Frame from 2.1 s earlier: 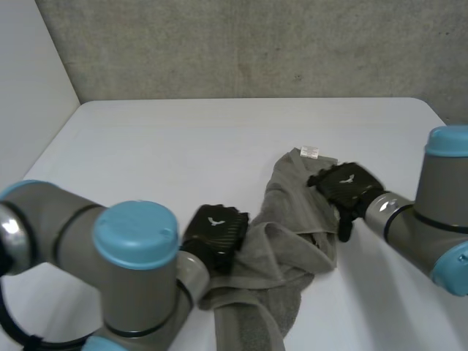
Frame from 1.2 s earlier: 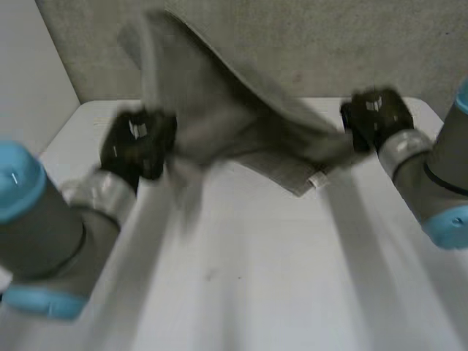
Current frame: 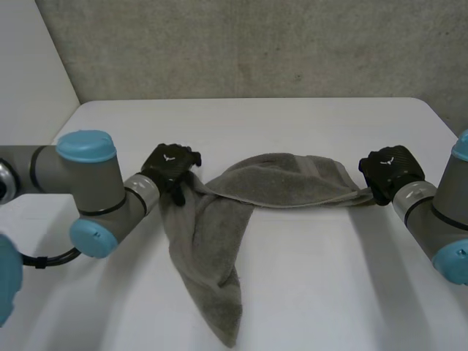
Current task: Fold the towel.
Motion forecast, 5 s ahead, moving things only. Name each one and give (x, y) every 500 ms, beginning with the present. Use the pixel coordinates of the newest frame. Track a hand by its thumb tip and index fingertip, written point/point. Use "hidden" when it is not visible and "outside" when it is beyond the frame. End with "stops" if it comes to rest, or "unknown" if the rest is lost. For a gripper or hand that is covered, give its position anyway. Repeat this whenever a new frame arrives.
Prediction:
gray towel: (247, 216) (245, 102) (249, 184) (249, 186) (249, 187) (246, 174) (231, 103) (217, 142) (198, 153) (177, 150) (226, 169)
left robot hand: (181, 204)/(199, 164) (137, 50)/(144, 26) (145, 219)/(156, 197) (130, 190)/(143, 166) (116, 160)/(131, 135) (104, 122)/(119, 97) (101, 52)/(111, 31) (118, 174)/(134, 147) (95, 166)/(111, 138) (60, 113)/(76, 88) (87, 131)/(103, 106)
right robot hand: (380, 203)/(367, 184) (390, 48)/(383, 27) (364, 200)/(348, 183) (387, 172)/(370, 156) (410, 144)/(391, 130) (424, 111)/(406, 97) (408, 56)/(394, 37) (368, 180)/(344, 134) (353, 180)/(333, 141) (347, 138)/(335, 116) (392, 89)/(376, 69)

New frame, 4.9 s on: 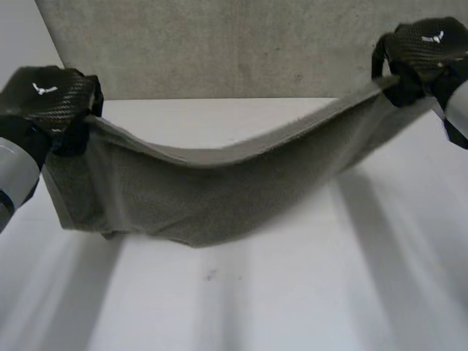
gray towel: (223, 178) (235, 141) (240, 77) (246, 179) (250, 206) (246, 203) (243, 203) (243, 203) (243, 203) (267, 203) (290, 203)
left robot hand: (80, 143)/(97, 117) (107, 95)/(121, 72) outside (127, 206)/(142, 183) (109, 209)/(128, 184) (121, 191)/(140, 160) (123, 195)/(145, 149) (117, 200)/(138, 143) (120, 210)/(139, 147) (125, 220)/(141, 155) (123, 222)/(139, 156)
right robot hand: (393, 97)/(377, 79) (389, 65)/(375, 38) outside (371, 197)/(353, 178) (405, 196)/(384, 177) (388, 173)/(369, 145) (377, 171)/(357, 126) (390, 180)/(370, 126) (389, 204)/(371, 161) (420, 208)/(407, 181) (381, 168)/(369, 146)

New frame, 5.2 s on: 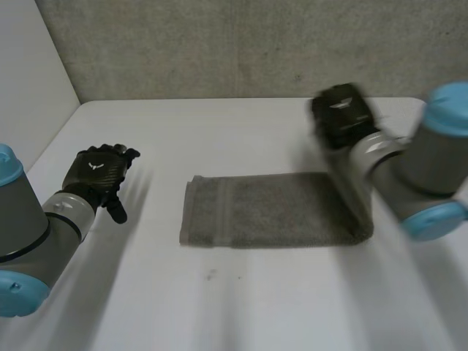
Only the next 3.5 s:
gray towel: (294, 203) (263, 210) (261, 212) (261, 212) (262, 211) (254, 213) (230, 218) (230, 218)
left robot hand: (122, 222)/(138, 155) (160, 204)/(179, 135) (177, 219)/(194, 152) (165, 240)/(180, 175) (162, 230)/(175, 160) (158, 214)/(168, 140) (144, 192)/(150, 115) (204, 251)/(215, 182)
right robot hand: (328, 145)/(314, 123) (285, 227)/(260, 180) (316, 215)/(293, 170) (318, 220)/(298, 180) (345, 246)/(326, 207) (317, 235)/(294, 204) (227, 249)/(179, 197) (268, 243)/(245, 186)

